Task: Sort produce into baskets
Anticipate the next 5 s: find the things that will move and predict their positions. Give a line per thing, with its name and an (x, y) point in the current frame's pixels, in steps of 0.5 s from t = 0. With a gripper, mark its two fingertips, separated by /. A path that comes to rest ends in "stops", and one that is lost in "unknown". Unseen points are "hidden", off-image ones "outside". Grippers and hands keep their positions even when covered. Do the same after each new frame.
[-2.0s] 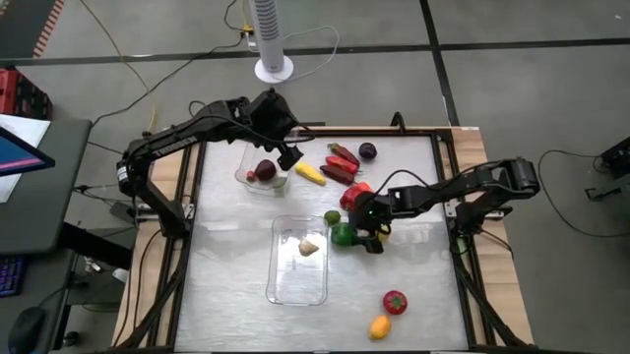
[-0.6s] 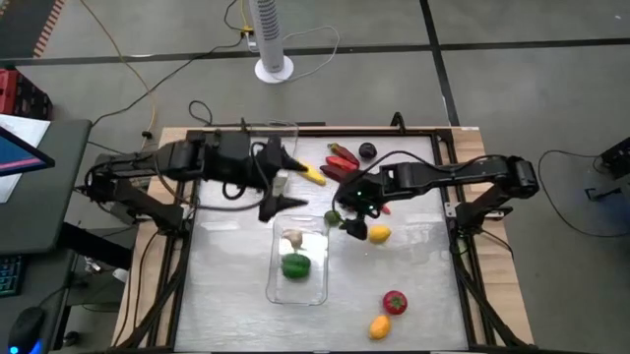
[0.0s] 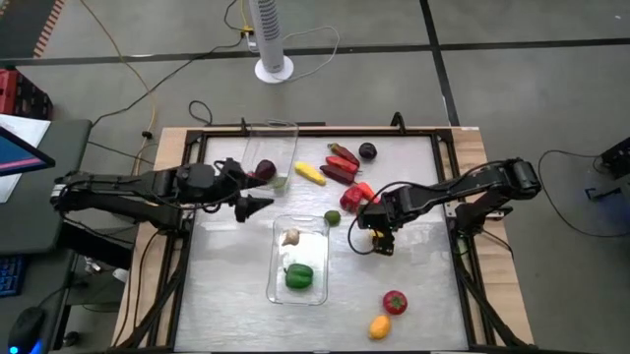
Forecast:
yellow lemon: (379, 234) (378, 235) (346, 210) (298, 182) (270, 177) (266, 182) stops
yellow corn cob: (310, 173) (310, 173) (310, 173) (310, 173) (310, 173) (310, 173) (310, 173) (310, 173) (312, 173) (312, 161) (305, 210)
robot's left gripper: (267, 183)/(274, 200) (268, 173)/(278, 181) (273, 171)/(280, 180) (257, 166)/(262, 176) (248, 164)/(250, 173) (251, 163)/(255, 170) (252, 166)/(255, 172) (251, 164)/(255, 169) (252, 165)/(255, 170) (252, 167)/(255, 173) (251, 168)/(256, 177)
robot's right gripper: (377, 242)/(380, 220) (380, 239)/(381, 224) (354, 227)/(355, 213) (297, 185)/(302, 172) (272, 179)/(278, 162) (305, 171)/(310, 154) (308, 176)/(314, 161) (315, 180)/(318, 167) (319, 178)/(320, 173) (325, 165)/(327, 160) (321, 226)/(321, 220)

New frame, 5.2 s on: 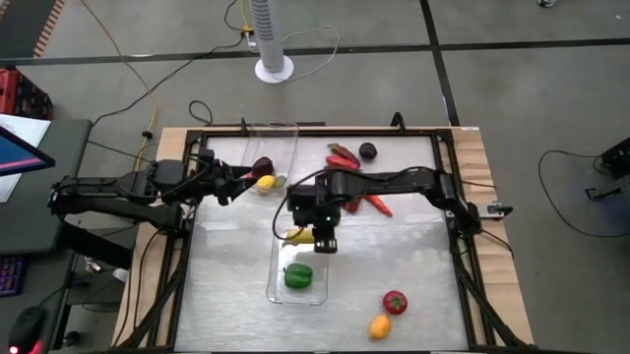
yellow corn cob: (302, 236) (301, 242) (303, 250) stops
red tomato: (395, 302) (395, 302) (395, 302) (395, 302) (395, 302) (395, 302) (399, 294) (398, 285) (396, 276) (393, 267) (393, 265)
robot's left gripper: (252, 169)/(257, 179) (254, 176)/(257, 188) (253, 184)/(253, 199) (253, 185)/(253, 202) (252, 187)/(253, 203) (252, 188)/(252, 205) (252, 189)/(252, 205) (252, 189)/(252, 205) (252, 189)/(252, 205) (248, 181)/(248, 196) (245, 172)/(245, 182)
robot's right gripper: (319, 239)/(318, 232) (319, 252)/(324, 235) (354, 306)/(359, 285) (379, 346)/(374, 320) (378, 347)/(370, 324) (386, 346)/(377, 324) (394, 329)/(385, 311) (395, 322)/(389, 310) (368, 276)/(363, 264) (323, 214)/(327, 201) (263, 158)/(269, 147)

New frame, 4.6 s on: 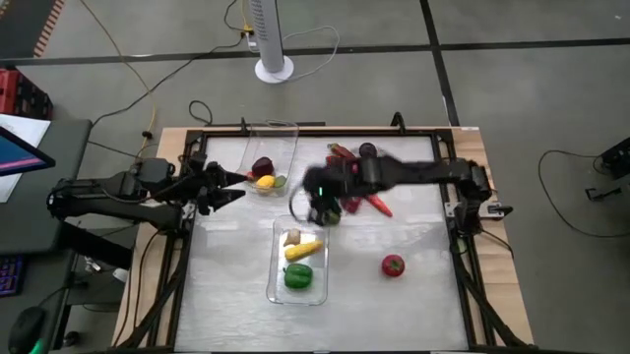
orange oval fruit: hidden hidden (277, 165) (282, 148) (279, 143) stops
long reddish-brown vegetable: (345, 153) (345, 153) (345, 153) (345, 153) (345, 154) (346, 156) (340, 160) (328, 167) (315, 205) (300, 237) (288, 248)
robot's left gripper: (247, 179)/(246, 192) (244, 170)/(244, 178) (240, 160)/(245, 165) (232, 150)/(241, 154) (234, 152)/(244, 155) (238, 154)/(248, 157) (238, 155)/(248, 157) (242, 159)/(250, 162) (243, 161)/(252, 168) (251, 175)/(255, 187) (244, 182)/(240, 193)
robot's right gripper: (309, 199)/(314, 186) (258, 156)/(264, 145) (268, 154)/(275, 140) (339, 152)/(344, 139) (339, 156)/(345, 143) (338, 157)/(344, 145) (345, 158)/(348, 152) (333, 157)/(336, 150) (316, 222)/(314, 214) (304, 235)/(308, 219) (331, 214)/(338, 200)

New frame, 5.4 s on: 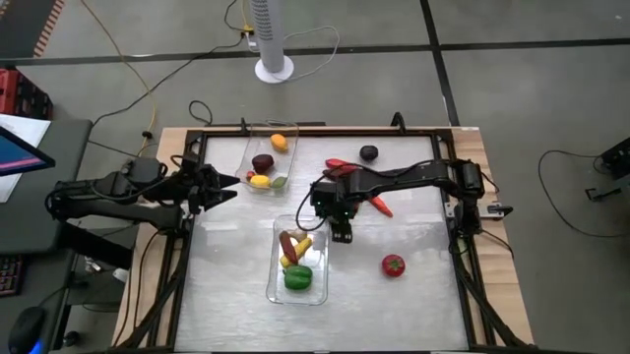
red bell pepper: (351, 199) (351, 199) (351, 199) (354, 198) (360, 195) (367, 193) (369, 192) (369, 193) (379, 198) (358, 189) (330, 202)
orange carrot: (375, 200) (375, 200) (375, 200) (376, 199) (379, 198) (382, 197) (383, 197) (383, 197) (392, 196) stops
robot's left gripper: (240, 181)/(238, 192) (238, 174)/(239, 185) (234, 163)/(238, 172) (232, 159)/(237, 167) (232, 159)/(237, 167) (233, 161)/(238, 170) (235, 165)/(239, 175) stops
robot's right gripper: (336, 233)/(337, 217) (335, 223)/(330, 208) (336, 225)/(330, 210) (332, 225)/(326, 212) (345, 212)/(342, 200) (364, 205)/(364, 186) (361, 197)/(359, 177) (363, 199)/(358, 179) (380, 211)/(375, 192) (374, 205)/(370, 188) (322, 207)/(322, 190)

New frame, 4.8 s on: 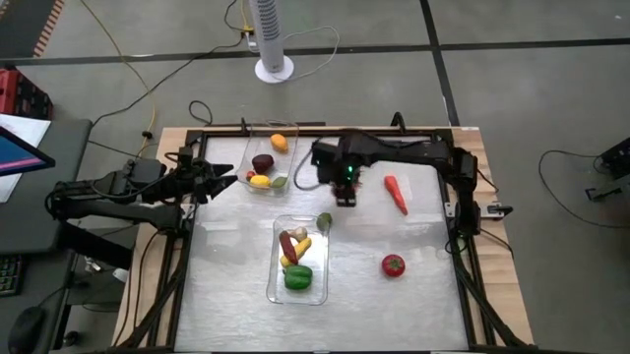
red tomato: (393, 265) (393, 265) (393, 265) (393, 265) (393, 265) (394, 266) (379, 246) (336, 198) (290, 162) (269, 156) (282, 159)
red bell pepper: (345, 184) (309, 228) (311, 250) (311, 253) stops
robot's left gripper: (234, 167)/(238, 177) (234, 168)/(238, 178) (237, 176)/(238, 188) (238, 183)/(237, 197) (238, 183)/(237, 199) (238, 179)/(238, 194) (236, 172)/(238, 186) (233, 165)/(238, 178) (230, 160)/(237, 170) (230, 162)/(237, 171) (235, 172)/(244, 180)
robot's right gripper: (342, 197)/(342, 179) (311, 239)/(306, 220) (315, 247)/(320, 224) (366, 270)/(373, 246) (388, 272)/(399, 250) (390, 277)/(400, 256) (377, 266)/(384, 247) (335, 208)/(341, 190) (286, 168)/(294, 151) (257, 163)/(268, 144) (308, 164)/(318, 145)

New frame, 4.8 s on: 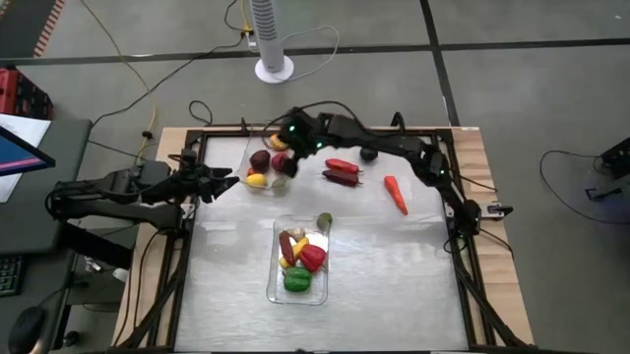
dark red chili pepper: (341, 177) (341, 177) (341, 177) (341, 177) (322, 178) (296, 224) (281, 265) (281, 273) stops
robot's left gripper: (232, 170)/(239, 178) (246, 173)/(256, 181) (245, 157)/(256, 162) (246, 155)/(256, 159) (248, 154)/(254, 161) (247, 150)/(251, 161) (249, 158)/(252, 170) (249, 169)/(248, 180) (245, 169)/(248, 180) (248, 163)/(255, 172) (251, 164)/(259, 172)
robot's right gripper: (278, 164)/(288, 146) (323, 179)/(331, 160) (338, 184)/(342, 169) (340, 184)/(342, 175) (322, 182)/(325, 174) (298, 223)/(297, 213) (310, 232)/(312, 215) (349, 222)/(348, 206) (375, 195)/(383, 182) (385, 184)/(395, 174) (385, 195)/(395, 186)

